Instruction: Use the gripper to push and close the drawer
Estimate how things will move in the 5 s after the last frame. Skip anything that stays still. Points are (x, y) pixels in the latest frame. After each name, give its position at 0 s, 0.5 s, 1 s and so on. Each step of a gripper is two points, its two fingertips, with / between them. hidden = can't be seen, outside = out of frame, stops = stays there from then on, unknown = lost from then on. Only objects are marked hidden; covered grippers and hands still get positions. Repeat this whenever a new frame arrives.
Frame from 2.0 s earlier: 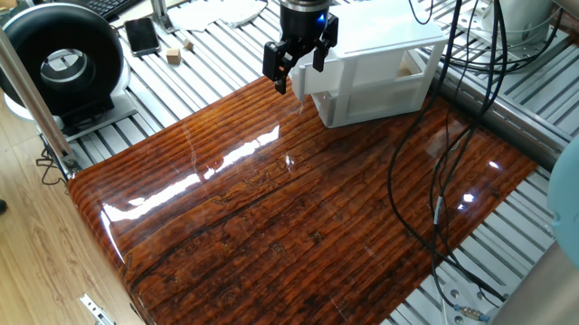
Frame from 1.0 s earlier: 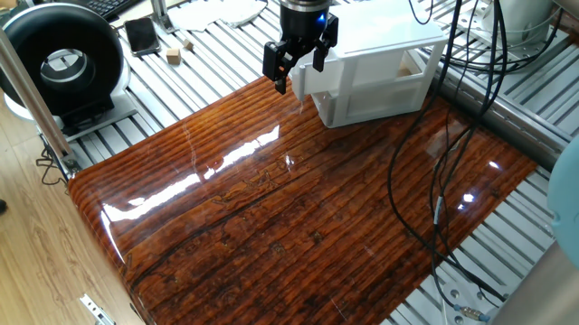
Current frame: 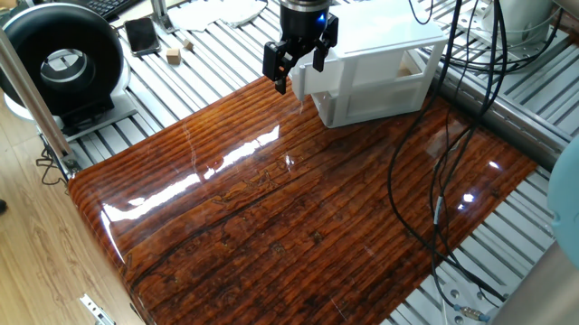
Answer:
gripper: (288, 76)/(288, 76) (295, 61)/(295, 60) (287, 47)/(291, 38) (276, 46)/(283, 31) (266, 48)/(276, 30) (264, 49)/(275, 31) (266, 50)/(275, 35) (263, 55)/(271, 40) (264, 57)/(271, 42) (271, 64)/(276, 48) (279, 65)/(284, 49)

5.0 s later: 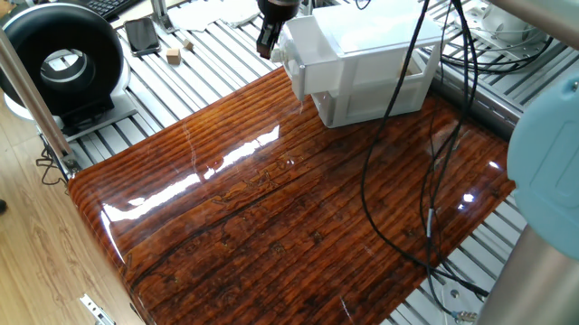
white plastic drawer with white knob: (339, 52) (350, 52) (353, 52) (357, 51) (362, 51) (366, 51) (370, 51) (373, 51) stops
gripper: (264, 57)/(271, 42) (269, 63)/(275, 47) (279, 66)/(283, 50) (282, 63)/(287, 47) (287, 62)/(291, 46) (294, 61)/(297, 45) (298, 62)/(301, 46) (303, 66)/(306, 50) (312, 68)/(314, 53) (320, 68)/(322, 55) (321, 71)/(323, 58)

